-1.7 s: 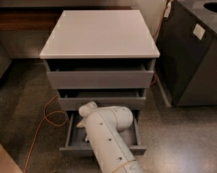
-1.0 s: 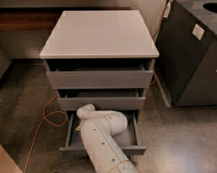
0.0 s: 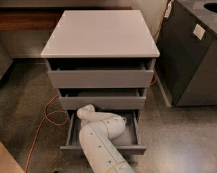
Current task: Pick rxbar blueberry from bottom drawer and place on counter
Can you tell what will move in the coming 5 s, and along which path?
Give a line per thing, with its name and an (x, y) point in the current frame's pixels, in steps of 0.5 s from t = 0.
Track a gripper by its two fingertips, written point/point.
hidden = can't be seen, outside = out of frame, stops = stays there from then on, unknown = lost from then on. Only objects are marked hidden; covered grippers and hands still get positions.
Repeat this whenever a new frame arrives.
blue and white snack bar: hidden hidden hidden (90, 135) (91, 136) (92, 137) (94, 135) (97, 133) (98, 131) (97, 128) (97, 126)
robot gripper: (84, 135)/(90, 138) (85, 134)/(90, 137) (86, 134)/(91, 137) (87, 134)/(92, 136) (88, 134)/(93, 137) (90, 135)/(95, 138) (92, 133)/(97, 137) (94, 131)/(100, 135) (95, 128)/(101, 133) (95, 126)/(101, 131) (95, 123)/(101, 128)

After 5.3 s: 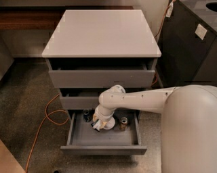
blue and white snack bar: (97, 125) (99, 120) (102, 114) (105, 109) (106, 107) (107, 100) (109, 90) (108, 78) (106, 65) (107, 62) (111, 54)
robot gripper: (94, 122)/(100, 128) (96, 117)/(103, 123) (98, 109)/(106, 116) (101, 105)/(109, 112) (102, 103)/(111, 110) (103, 96)/(112, 103) (104, 86)/(114, 93) (103, 75)/(112, 81) (101, 63)/(111, 69) (102, 60)/(111, 66) (106, 54)/(114, 60)

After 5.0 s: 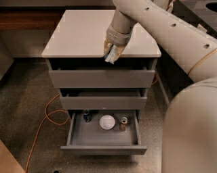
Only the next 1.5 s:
blue and white snack bar: (111, 54) (110, 51) (109, 44) (108, 43)
robot gripper: (106, 54)/(114, 60) (106, 50)/(114, 56) (105, 43)/(114, 48) (104, 42)/(113, 47)

